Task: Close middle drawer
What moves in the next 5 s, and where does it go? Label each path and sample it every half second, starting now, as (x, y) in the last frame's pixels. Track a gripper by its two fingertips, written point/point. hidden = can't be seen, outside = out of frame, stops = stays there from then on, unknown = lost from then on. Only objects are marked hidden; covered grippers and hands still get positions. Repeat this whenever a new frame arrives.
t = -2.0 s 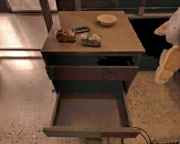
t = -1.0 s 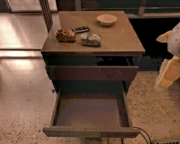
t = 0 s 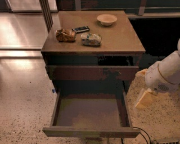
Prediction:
robot gripper: (136, 75)/(135, 109) (133, 85)/(133, 100) (132, 92)/(133, 94) (126, 103)/(127, 105) (118, 115)/(118, 117) (113, 125)/(113, 127) (112, 130)/(112, 132) (110, 135)/(110, 136) (105, 143)/(105, 143) (101, 143)/(101, 143) (96, 143)/(96, 143)

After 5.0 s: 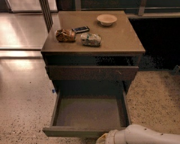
gray wooden drawer: (91, 109) (91, 109) (91, 109) (91, 108) (91, 107) (91, 105) (91, 102) (91, 98) (91, 98) (91, 94) (91, 91)
robot gripper: (96, 143)/(96, 143) (94, 141)/(94, 142) (93, 139)/(93, 141) (92, 136)/(92, 138) (91, 132)/(91, 134) (91, 130)/(91, 132) (89, 125)/(89, 127) (90, 120)/(90, 122) (89, 120)/(89, 122) (90, 115)/(90, 117) (90, 111)/(90, 113)

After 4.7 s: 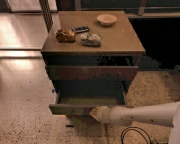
gray wooden drawer: (91, 91) (91, 91) (91, 90) (91, 88) (91, 86) (91, 85) (91, 84) (91, 81) (91, 80) (91, 80) (91, 78)
robot gripper: (90, 112)/(90, 114) (90, 111)/(90, 112) (90, 108)/(90, 110) (91, 105)/(91, 107) (90, 103)/(90, 105) (90, 102)/(90, 103) (89, 100)/(89, 102) (92, 96)/(92, 98) (94, 94)/(94, 95) (93, 94)/(93, 96) (94, 93)/(94, 94)

